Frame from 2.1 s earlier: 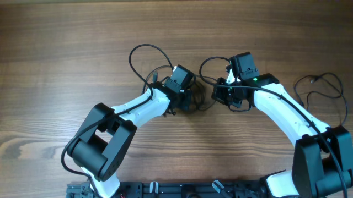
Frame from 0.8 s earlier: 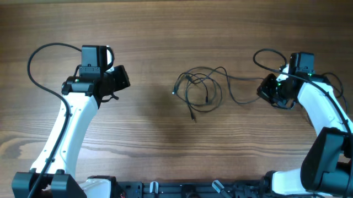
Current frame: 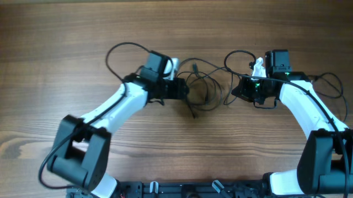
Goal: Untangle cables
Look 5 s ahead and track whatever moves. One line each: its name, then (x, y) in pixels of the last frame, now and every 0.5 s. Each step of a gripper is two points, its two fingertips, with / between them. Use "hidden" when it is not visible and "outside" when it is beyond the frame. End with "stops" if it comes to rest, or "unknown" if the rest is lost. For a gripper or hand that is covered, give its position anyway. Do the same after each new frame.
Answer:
thicker black cable: (208, 85) (205, 85) (197, 86) (196, 88) (186, 79) (190, 72) (205, 69) (222, 66) (306, 55) (334, 81) (331, 87)
thin black cable: (200, 92) (193, 95) (152, 88) (130, 87) (137, 88) (148, 93) (151, 97) stops
robot's left gripper: (177, 90)/(189, 91) (191, 94)/(191, 94) (122, 72)/(122, 72) (91, 74)/(91, 74) (104, 76)/(105, 76) (127, 86)/(127, 86) (131, 92)/(131, 92) stops
robot's right gripper: (233, 92)/(233, 93) (233, 93)/(233, 93) (249, 100)/(249, 101) (258, 104)/(258, 104) (221, 81)/(221, 81) (224, 44)/(224, 43) (233, 40)/(233, 40) (265, 40)/(266, 40) outside outside outside

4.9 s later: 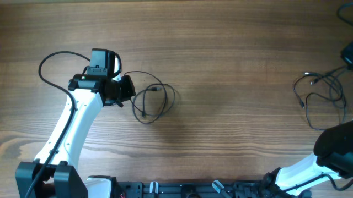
thin black cable: (152, 97) (152, 97) (158, 91) (159, 92) (160, 93) (160, 95) (158, 95) (164, 96) (187, 99) stops
robot's left gripper: (130, 93)/(130, 93) (130, 93)/(130, 93) (168, 71)/(168, 71) (152, 91)/(171, 89) (128, 90)/(148, 85) (91, 105)/(113, 88) (81, 111)/(100, 91) stops
robot's right gripper: outside outside (297, 46)/(307, 52) (232, 57)/(245, 57) (193, 85)/(205, 82) (156, 96)/(167, 89) (144, 107)/(153, 99) (163, 96)/(163, 96) (189, 94)/(190, 94) (178, 111)/(190, 107) (182, 117)/(192, 108)

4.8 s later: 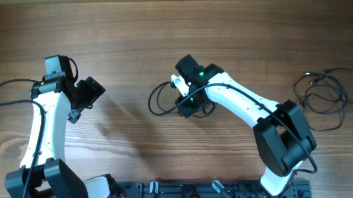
thin black cable: (186, 100) (186, 101) (186, 101) (188, 99) (212, 85) (302, 57) (336, 79) (333, 84) (328, 85) stops
robot's left gripper: (81, 113)/(100, 92) (81, 113)/(100, 92) (81, 113)/(100, 92) (81, 113)/(100, 92) (82, 113)/(101, 92) (95, 106)/(117, 89) (110, 104)/(133, 90) (113, 103)/(136, 91) (114, 95)/(137, 83) (118, 87)/(144, 81) (111, 109)/(138, 102)
robot's right gripper: (181, 114)/(192, 106) (181, 118)/(188, 109) (183, 114)/(185, 112) (184, 114)/(185, 113) (195, 80)/(196, 80) (294, 37)/(295, 37) outside (326, 61)/(339, 67) (278, 52)/(292, 56) (221, 60)/(244, 57) (224, 71)/(249, 69)

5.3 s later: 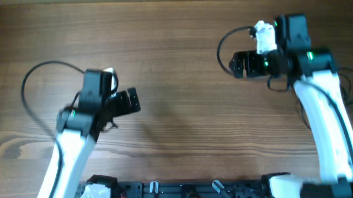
robot's left gripper: (109, 104)/(137, 98) (98, 114)/(127, 110) stops
robot's right gripper: (231, 65)/(259, 61) (243, 86)/(273, 81) (240, 86)/(269, 82) (241, 87)/(271, 82) (264, 85)/(301, 80) (255, 93)/(288, 86) (254, 100)/(287, 92) (252, 100)/(286, 92) (244, 105)/(275, 97) stops

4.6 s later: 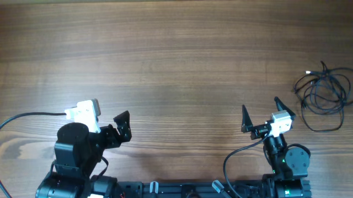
robot's left gripper: (98, 116)/(128, 112) (98, 116)/(128, 112) (98, 116)/(128, 112) (98, 116)/(128, 112) (98, 116)/(128, 112) (95, 120)/(122, 115) (95, 110)/(121, 106) (94, 103)/(121, 101) (95, 105)/(124, 105) (96, 105)/(124, 105) (98, 105)/(126, 105)

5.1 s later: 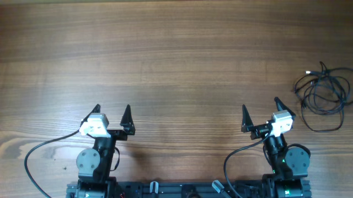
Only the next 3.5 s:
robot's left gripper: (100, 105)/(128, 106) (104, 104)/(132, 107) (108, 103)/(137, 109) stops

